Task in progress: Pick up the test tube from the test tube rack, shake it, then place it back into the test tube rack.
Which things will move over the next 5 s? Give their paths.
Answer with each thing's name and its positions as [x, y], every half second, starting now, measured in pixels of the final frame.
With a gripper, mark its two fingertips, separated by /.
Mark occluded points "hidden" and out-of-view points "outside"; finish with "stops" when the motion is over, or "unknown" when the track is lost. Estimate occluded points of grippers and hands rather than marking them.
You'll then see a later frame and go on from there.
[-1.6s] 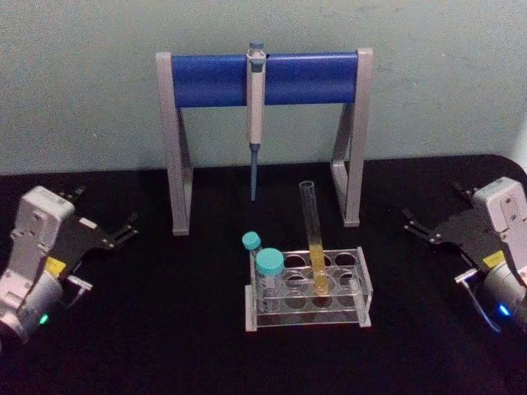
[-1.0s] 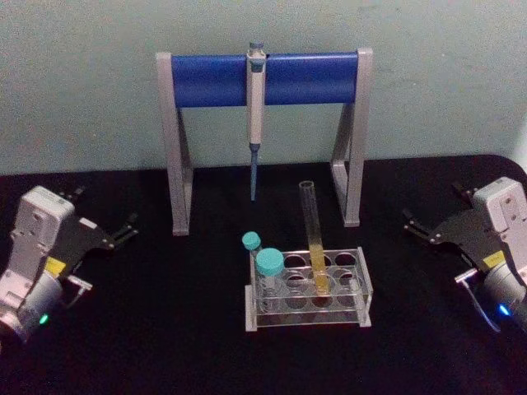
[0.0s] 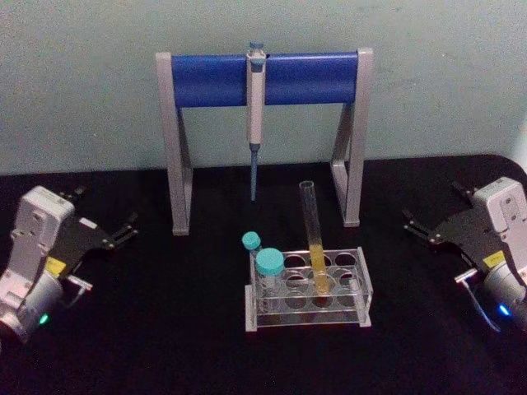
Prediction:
robot's right gripper: [409, 211]/[456, 185] [409, 210]/[456, 184] [403, 200]/[451, 172] [358, 210]/[401, 175] [322, 224]/[359, 188] [305, 223]/[339, 190] [296, 224]/[329, 192] [295, 225]/[328, 193] [295, 225]/[328, 193] [301, 218]/[321, 198] [308, 212]/[316, 204]

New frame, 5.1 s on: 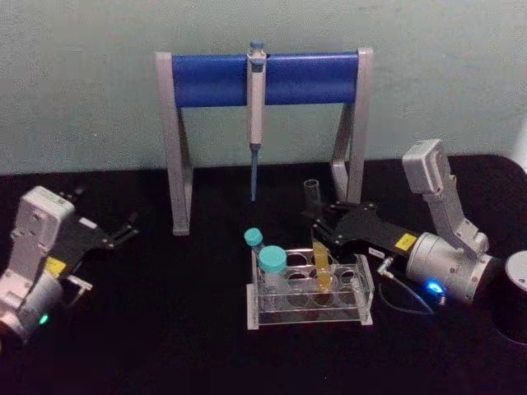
glass test tube with yellow liquid: [318, 238] [318, 234] [334, 203] [355, 165] [346, 165] [357, 183] [377, 184] [374, 167] [351, 169] [377, 175] [364, 172]
robot's right gripper: [308, 212]/[316, 204] [309, 211]/[317, 203] [317, 189]/[325, 181] [351, 142]/[361, 134] [343, 142]/[353, 134] [331, 159]/[339, 150] [384, 164]/[393, 155] [373, 139]/[383, 131] [325, 153]/[334, 144] [370, 166]/[378, 157] [363, 146]/[373, 137]

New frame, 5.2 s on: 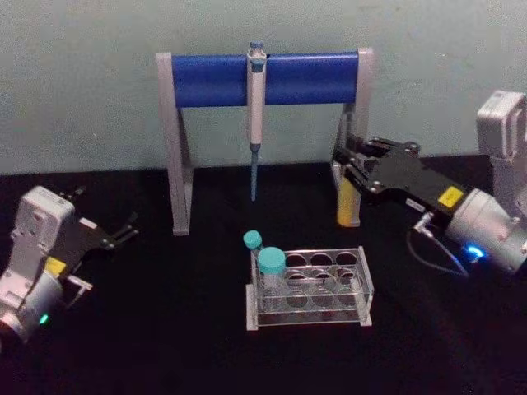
glass test tube with yellow liquid: [348, 168] [332, 196] [363, 178] [376, 171] [361, 179] [348, 187] [336, 195] [325, 203] [320, 213] [317, 224] [317, 232]
robot's right gripper: [342, 147]/[352, 138] [325, 170]/[333, 160] [371, 170]/[380, 160] [356, 139]/[366, 131] [331, 155]/[339, 146] [341, 161]/[349, 152] [327, 170]/[334, 160] [319, 180]/[326, 170] [313, 190]/[320, 181] [309, 203]/[316, 194] [309, 210]/[316, 201]

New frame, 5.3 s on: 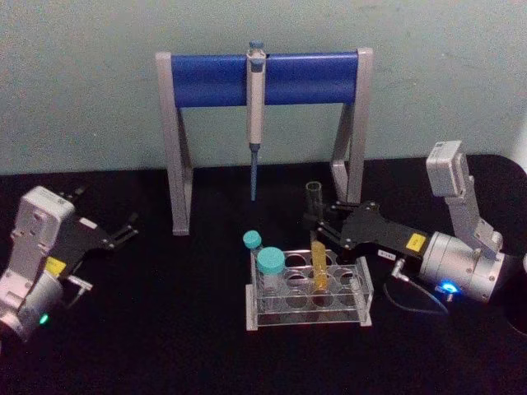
robot's right gripper: [308, 214]/[315, 205] [308, 217]/[314, 208] [307, 220]/[313, 211] [307, 220]/[313, 211] [306, 220]/[314, 209] [298, 229]/[319, 201] [296, 234]/[323, 198] [318, 200]/[351, 165] [384, 180]/[429, 159] [384, 216]/[428, 197] [384, 216]/[428, 197]

